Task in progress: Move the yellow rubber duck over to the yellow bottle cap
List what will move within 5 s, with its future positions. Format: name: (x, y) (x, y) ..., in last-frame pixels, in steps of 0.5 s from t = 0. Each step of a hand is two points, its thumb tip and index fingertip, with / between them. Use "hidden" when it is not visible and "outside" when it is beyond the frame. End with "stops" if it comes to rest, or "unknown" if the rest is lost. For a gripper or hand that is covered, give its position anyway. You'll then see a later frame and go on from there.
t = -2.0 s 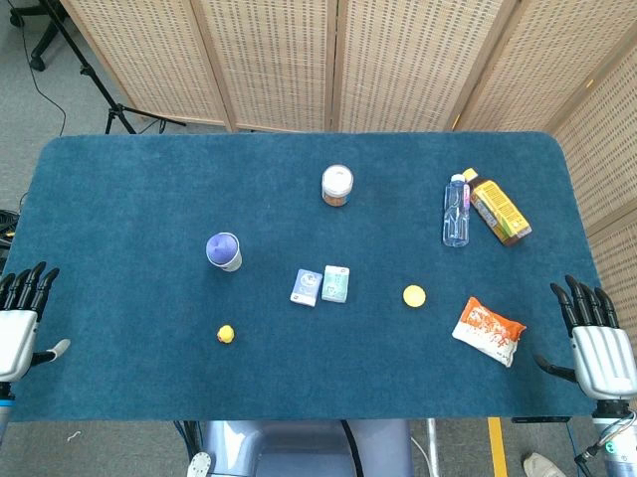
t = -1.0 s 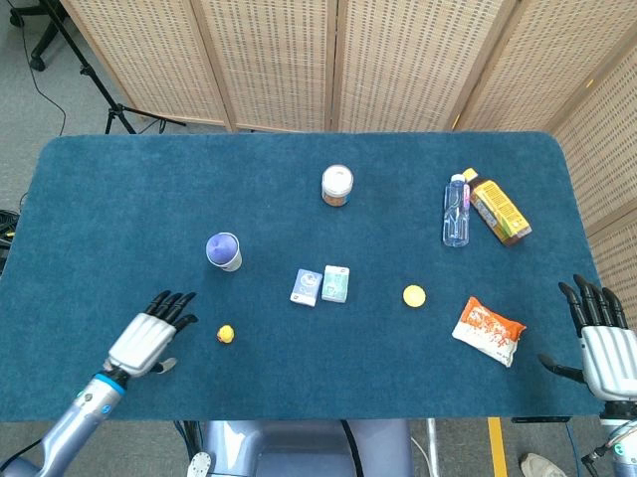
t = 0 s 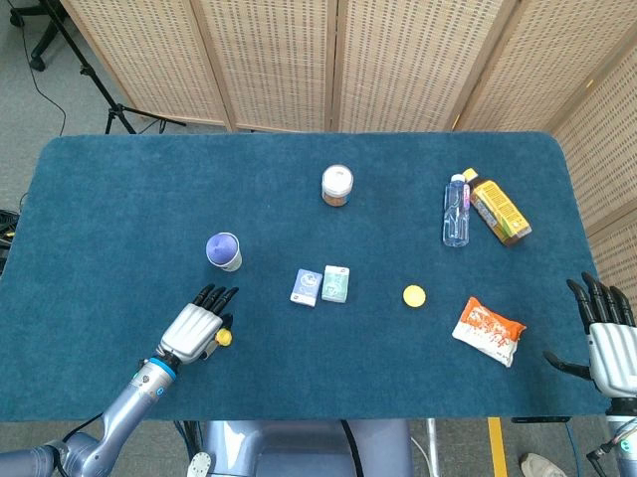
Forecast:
yellow rubber duck: (224, 337) (257, 330) (312, 336) (344, 342) (346, 343) (346, 342) (346, 342) (346, 342) (346, 342) hidden hidden
left robot hand: (218, 342)/(229, 325) (251, 336)/(264, 319) (306, 340)/(322, 325) (339, 345)/(358, 331) (335, 341)/(362, 319) (321, 329)/(365, 292) (228, 281)/(264, 228) (91, 316)/(77, 241) (68, 325)/(53, 253) stops
right robot hand: (544, 353)/(568, 280) (545, 352)/(569, 280) (551, 349)/(576, 277) (557, 347)/(586, 276) (558, 347)/(588, 277) (555, 349)/(583, 277) (541, 354)/(561, 281) (468, 358)/(454, 294) (385, 374)/(356, 330) (349, 365)/(318, 332) (350, 356)/(325, 327)

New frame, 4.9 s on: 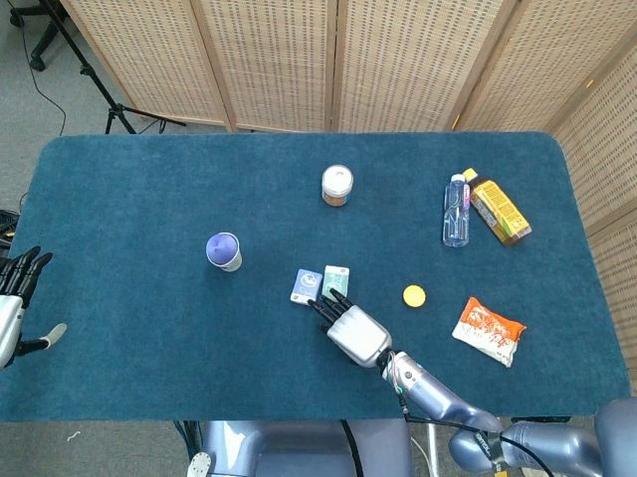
yellow rubber duck: hidden (346, 342) (346, 343) (345, 337) (386, 302) (407, 291) (413, 293) stops
left robot hand: (66, 326)/(52, 254) (68, 327)/(56, 255) (69, 327)/(58, 255) (70, 328)/(60, 256) (72, 329)/(63, 257) (73, 328)/(65, 257) (75, 329)/(67, 258) (75, 329)/(68, 258) (75, 329)/(68, 258) (75, 330)/(68, 259) (68, 335)/(55, 261)
right robot hand: (349, 358)/(322, 327) (350, 349)/(333, 329) (350, 349)/(337, 331) (350, 343)/(336, 324) (392, 310)/(378, 286) (414, 301)/(401, 275) (420, 303)/(408, 276) (420, 304)/(408, 277) (423, 303)/(410, 276) (427, 300)/(413, 270) (479, 324)/(482, 269)

